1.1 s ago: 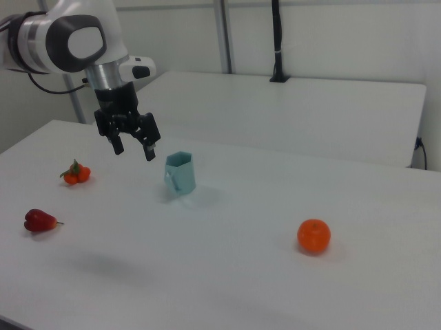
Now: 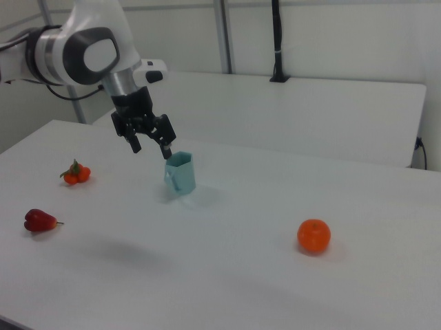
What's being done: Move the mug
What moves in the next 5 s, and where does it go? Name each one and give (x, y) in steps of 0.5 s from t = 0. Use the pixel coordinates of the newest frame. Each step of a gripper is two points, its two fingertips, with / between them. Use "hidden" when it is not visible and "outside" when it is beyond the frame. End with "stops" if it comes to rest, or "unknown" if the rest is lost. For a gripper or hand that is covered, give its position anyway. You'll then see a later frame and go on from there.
light blue hexagonal mug: (180, 173) (180, 173) (180, 173) (181, 174) (182, 172) (184, 167) (174, 179) (161, 199) (148, 218) (142, 228) (141, 231)
gripper: (169, 157)/(141, 152) (183, 173)/(156, 168) (184, 188)/(158, 184) (185, 193)/(167, 189) (183, 189)/(172, 187) (181, 186)/(175, 185) (175, 175)/(168, 173) (152, 199)/(145, 197) (138, 233)/(131, 231) (140, 239)/(124, 235) (145, 208)/(121, 203)

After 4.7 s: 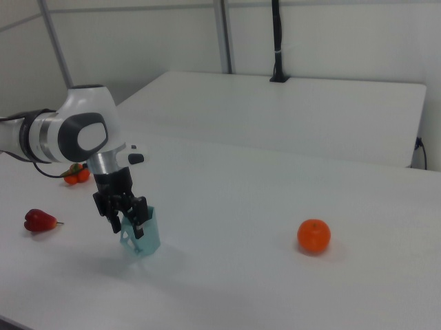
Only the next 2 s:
gripper: (141, 237)/(121, 232) (150, 176)/(123, 172) (150, 147)/(123, 143) (138, 140)/(109, 135) (140, 141)/(112, 135)

